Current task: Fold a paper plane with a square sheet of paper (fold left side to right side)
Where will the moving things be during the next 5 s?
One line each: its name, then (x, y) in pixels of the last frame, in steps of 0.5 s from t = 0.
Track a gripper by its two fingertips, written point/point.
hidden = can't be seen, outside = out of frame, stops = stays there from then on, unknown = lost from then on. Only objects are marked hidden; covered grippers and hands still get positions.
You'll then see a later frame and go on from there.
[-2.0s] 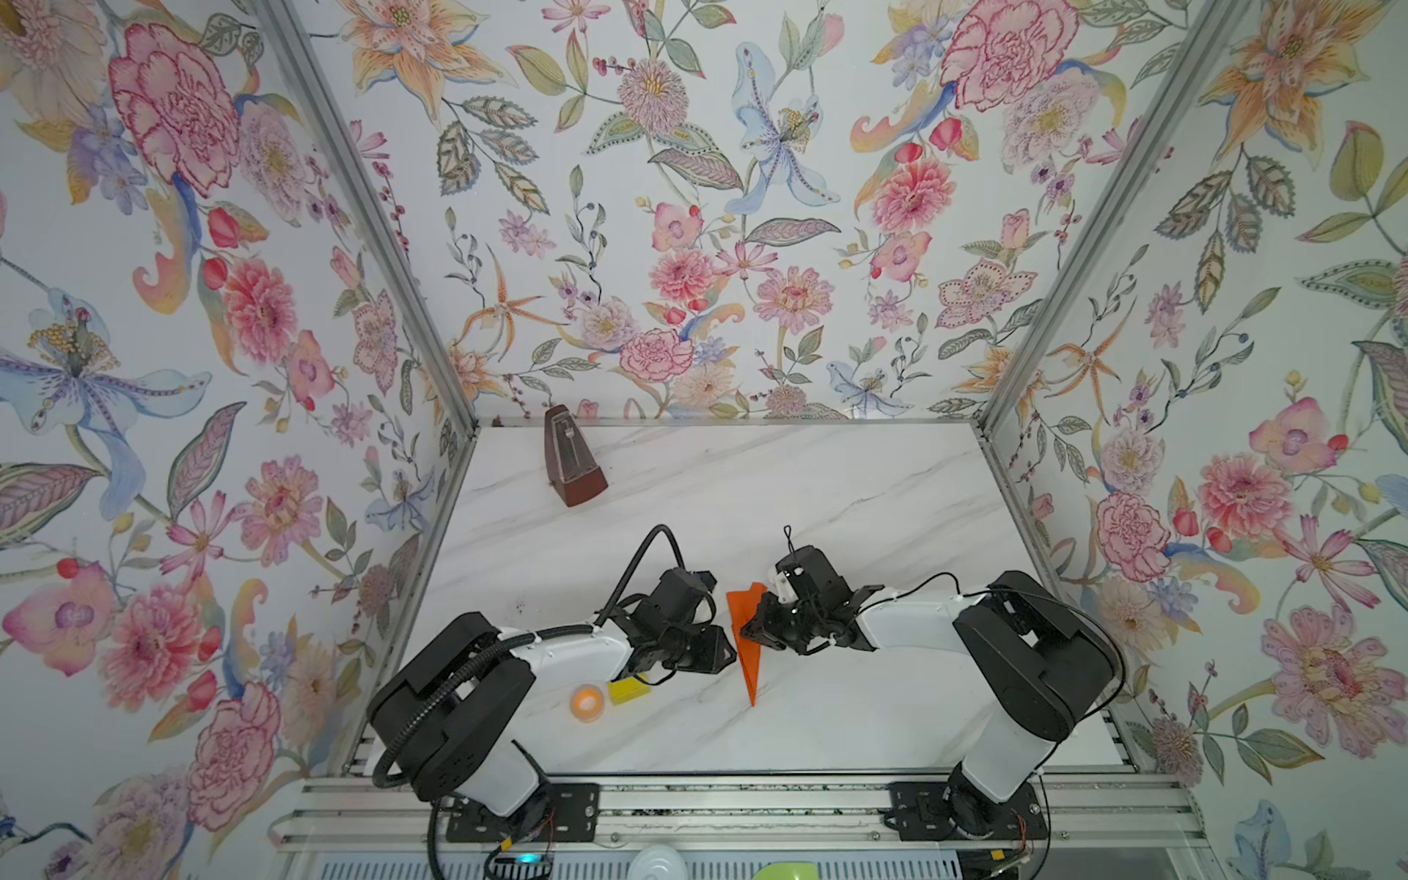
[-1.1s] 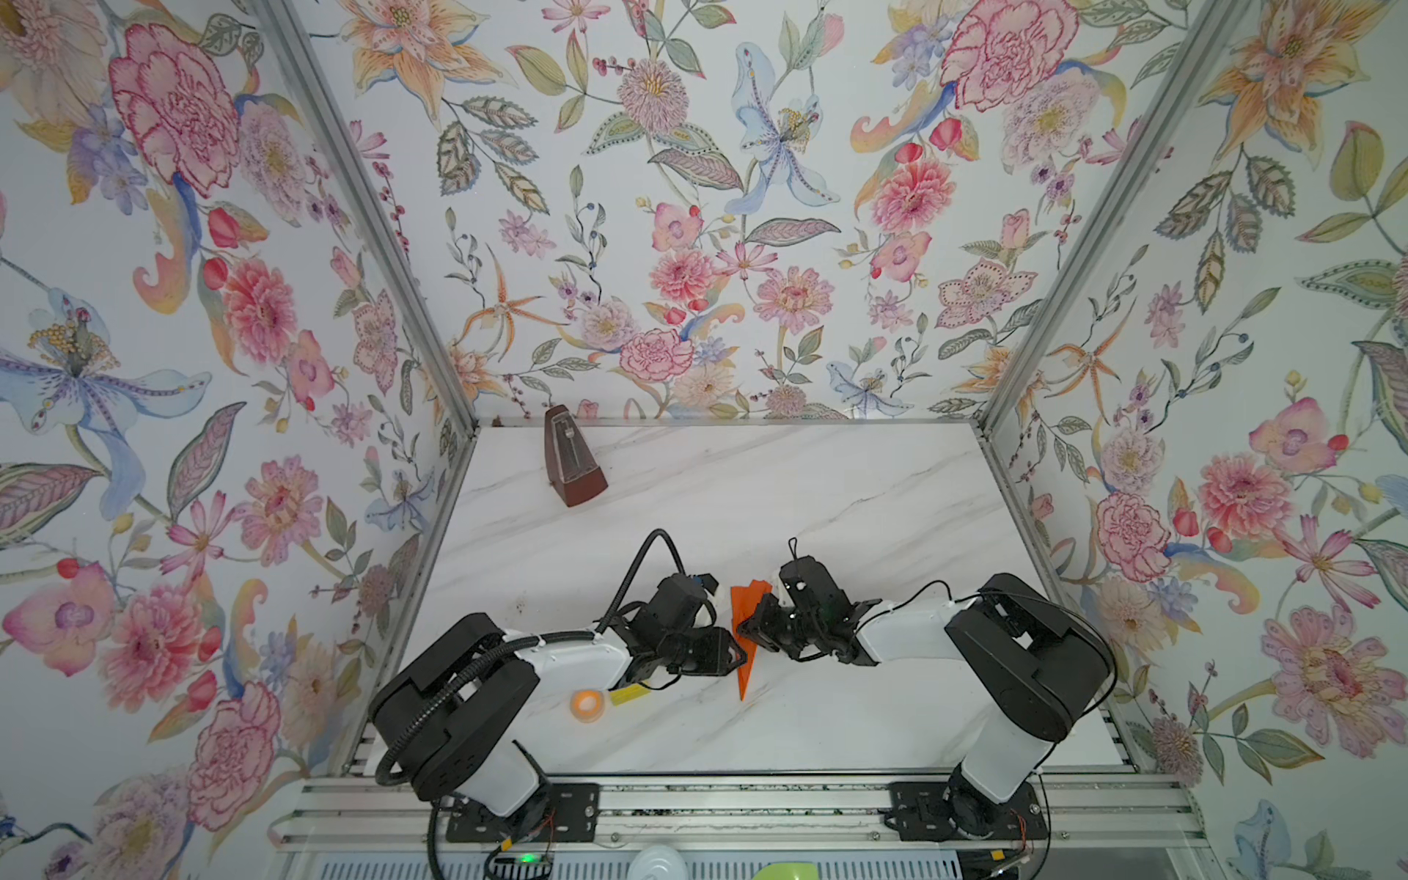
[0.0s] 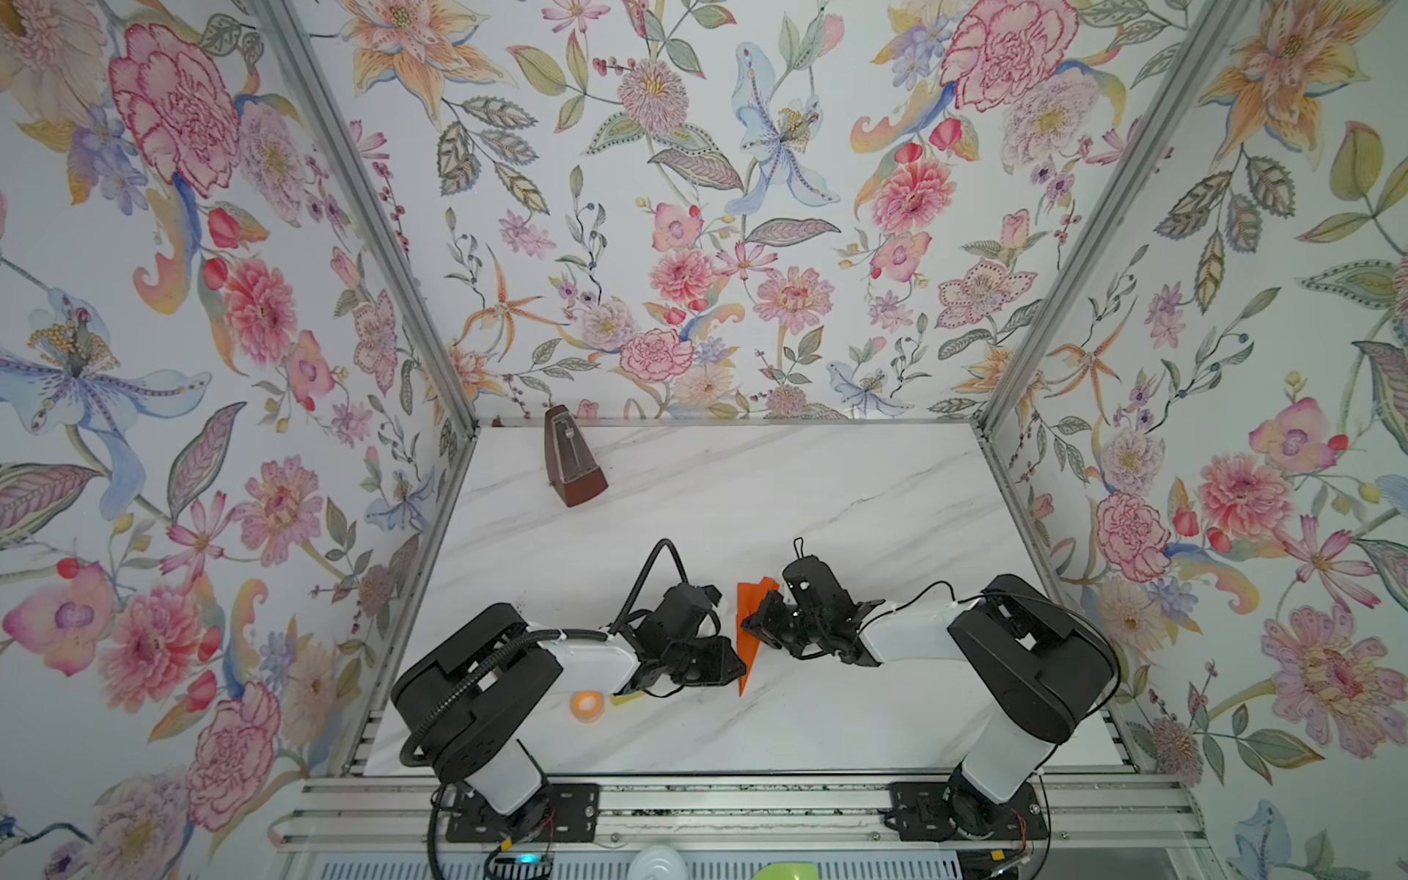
orange folded paper: (755, 625) (759, 623) (759, 623) (759, 623) (759, 623) (759, 623) (760, 623) (761, 624) (760, 625) (770, 643) (777, 651)
robot's left gripper: (739, 672)/(745, 672) (740, 672)/(745, 672) (742, 671)/(747, 671) (744, 640)/(750, 640) (748, 644)/(748, 644) (745, 642)/(745, 642) stops
robot's right gripper: (743, 624)/(743, 624) (749, 619)/(750, 620) (752, 620)/(753, 621) (750, 620)/(751, 620) (750, 620)/(750, 620) (750, 620)/(751, 620) (755, 611)/(765, 619) (755, 631)/(755, 631) (755, 638)/(755, 638) (751, 648)/(751, 648) (753, 656)/(753, 656)

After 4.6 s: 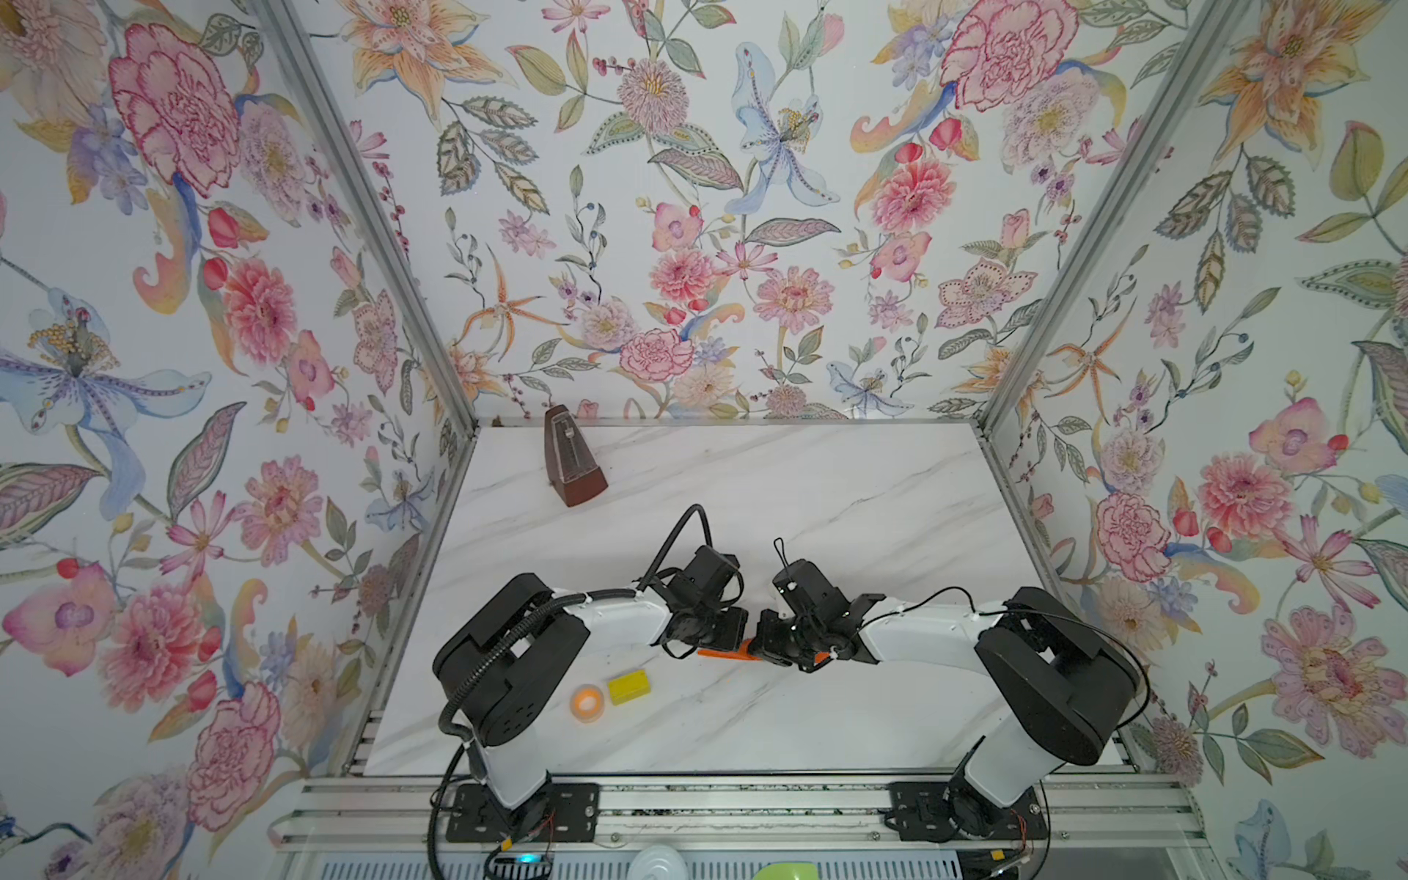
robot's left gripper: (739, 638)/(739, 638) (733, 636)/(733, 636) (741, 657)/(741, 657) (746, 656)/(746, 656) (743, 659)/(743, 659) (744, 658)/(744, 658) (743, 658)/(743, 658) (718, 657)/(718, 657) (671, 649)/(671, 649) (705, 650)/(705, 650) (704, 662)/(704, 662)
robot's right gripper: (749, 651)/(749, 651) (753, 656)/(754, 656) (750, 655)/(750, 655) (750, 655)/(750, 655) (751, 655)/(751, 655) (752, 659)/(752, 659) (753, 664)/(754, 664) (753, 663)/(753, 663) (752, 663)/(752, 663) (723, 664)/(723, 664) (723, 665)/(724, 665)

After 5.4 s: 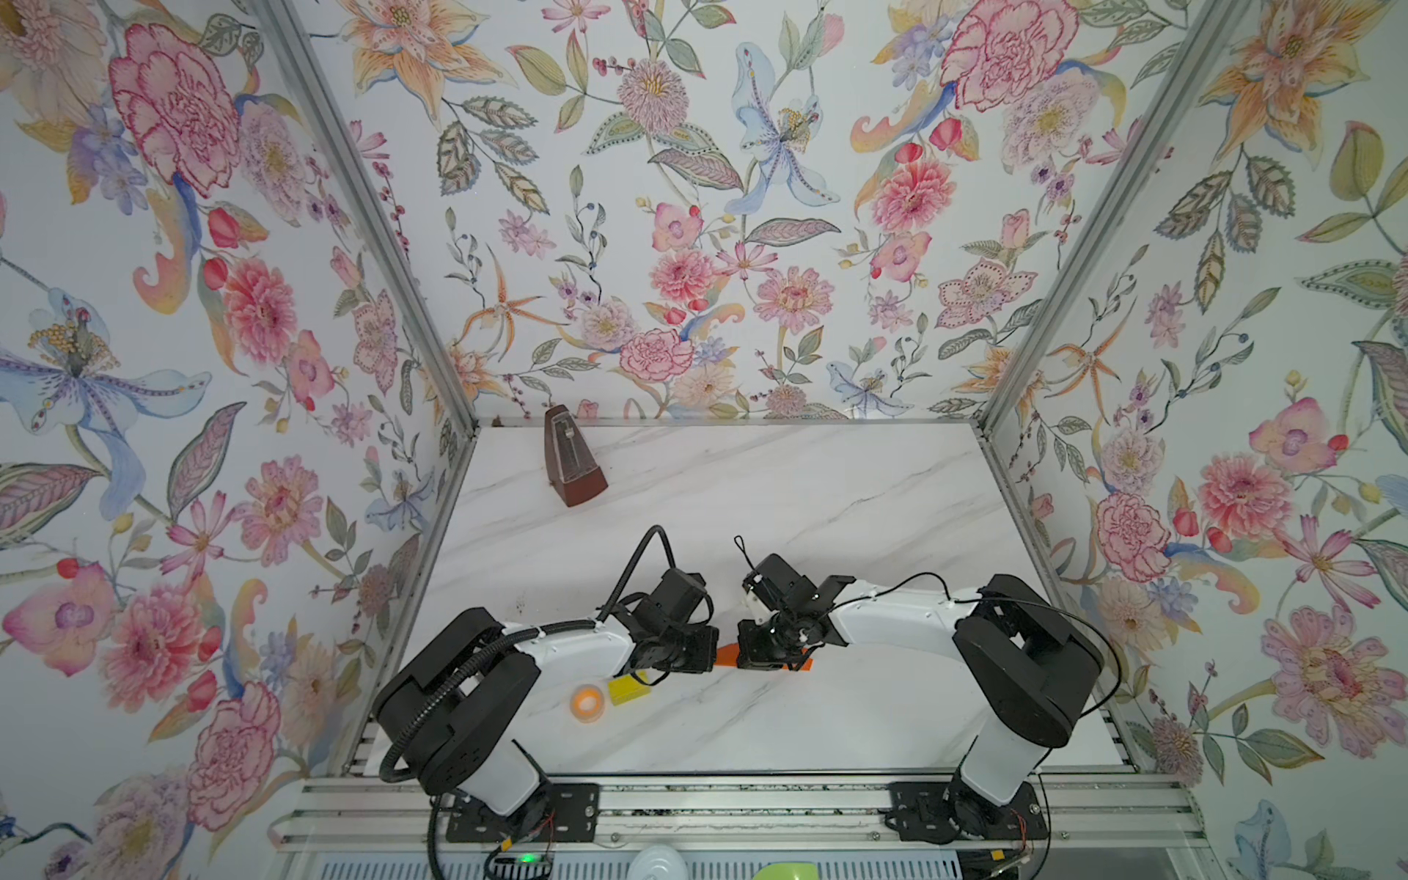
orange folded paper: (759, 653) (761, 653) (761, 653) (761, 654) (760, 656) (757, 657) (760, 653) (771, 642) (782, 631) (785, 621) (770, 591)
robot's left gripper: (713, 659)/(713, 659) (718, 658)/(718, 658) (718, 658)/(718, 658) (716, 670)/(716, 670) (708, 633)/(716, 632) (682, 645)/(693, 644) (700, 656)/(712, 655) (736, 680)/(745, 680) (762, 689)/(770, 689) (754, 672)/(763, 672) (695, 651)/(704, 650)
robot's right gripper: (740, 665)/(741, 665) (775, 669)/(775, 669) (814, 674)/(815, 674) (827, 655)/(828, 655) (744, 616)/(764, 621) (743, 666)/(752, 667) (773, 683)/(784, 684) (798, 634)/(818, 638) (775, 613)/(800, 620) (783, 591)/(784, 591) (757, 576)/(775, 576)

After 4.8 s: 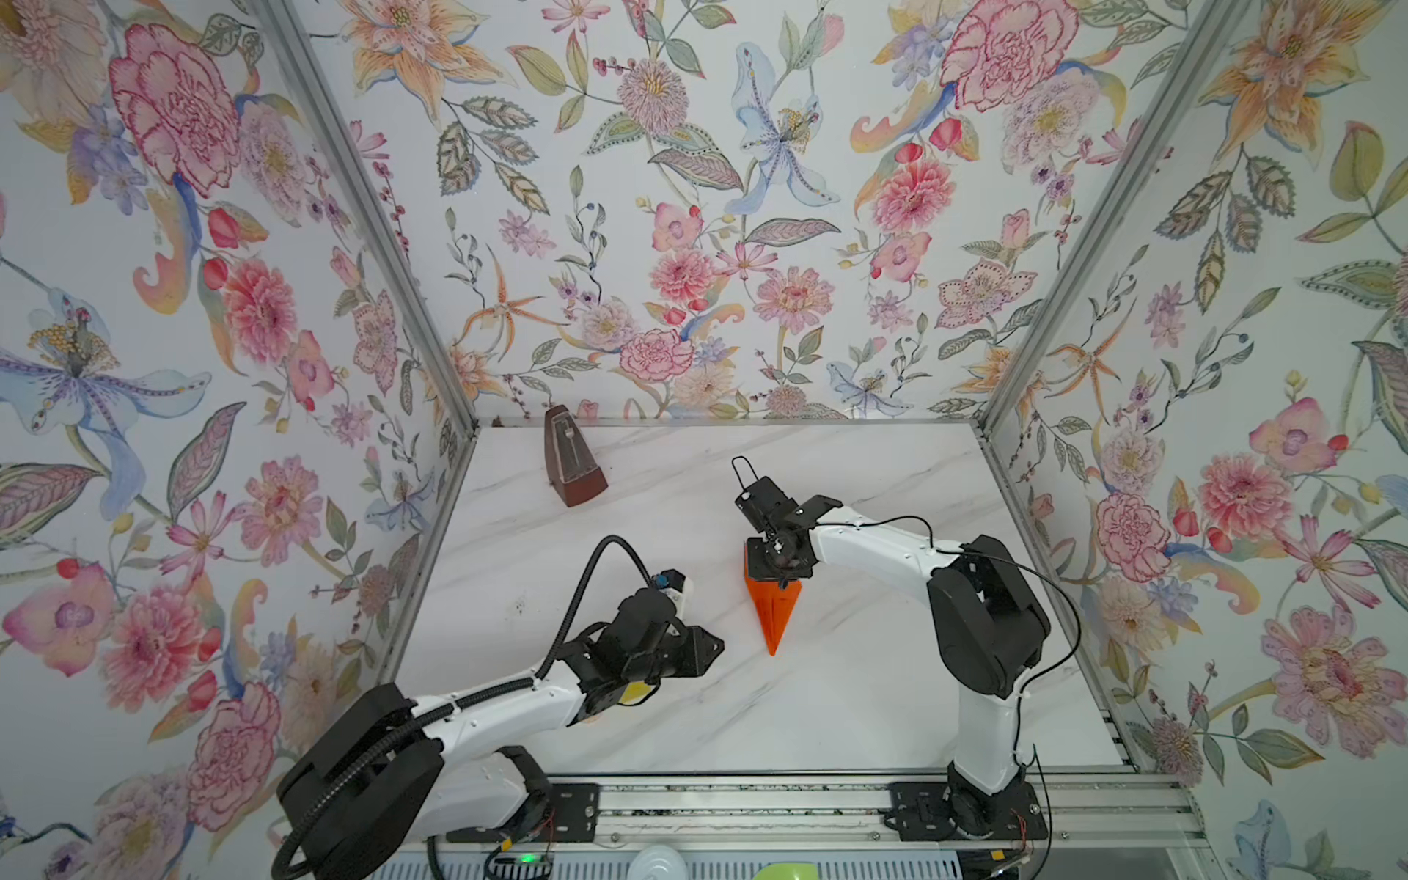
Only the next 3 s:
orange folded paper: (772, 592) (766, 590) (771, 559) (774, 543) stops
robot's left gripper: (715, 647)/(723, 646) (687, 656)/(697, 654) (660, 643)/(673, 641) (561, 584)/(617, 577) (519, 572)/(576, 571) (521, 533)/(576, 533) (517, 542)/(572, 540)
robot's right gripper: (763, 570)/(772, 570) (752, 576)/(773, 577) (757, 532)/(777, 534) (806, 468)/(859, 476) (918, 552)/(975, 562) (924, 544)/(978, 557) (926, 535)/(980, 547)

